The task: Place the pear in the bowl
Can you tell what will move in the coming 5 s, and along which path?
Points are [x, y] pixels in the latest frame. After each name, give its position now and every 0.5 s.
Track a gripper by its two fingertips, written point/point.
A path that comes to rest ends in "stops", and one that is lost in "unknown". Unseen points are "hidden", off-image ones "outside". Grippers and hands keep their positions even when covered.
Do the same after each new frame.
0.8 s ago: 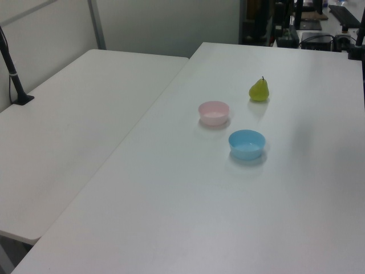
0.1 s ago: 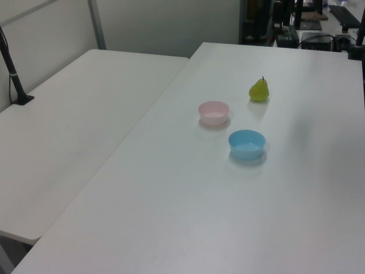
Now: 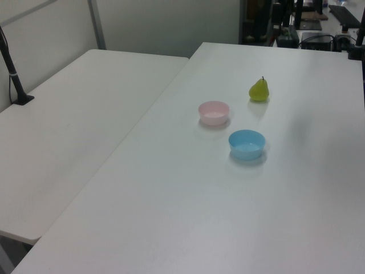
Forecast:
green pear: [259, 91] [259, 91] [259, 91] [259, 91] [257, 82] [253, 72] [233, 80] [219, 100] [216, 107] stops
gripper: [286, 27]/[277, 35] [270, 39]/[260, 49] [266, 67]/[261, 79] [264, 79]/[260, 92] [262, 85]/[260, 93] [257, 68]/[254, 75] [238, 74]/[233, 82] [224, 98]/[218, 106] [221, 95]/[212, 109] [246, 53]/[236, 63] [284, 32]/[275, 39]

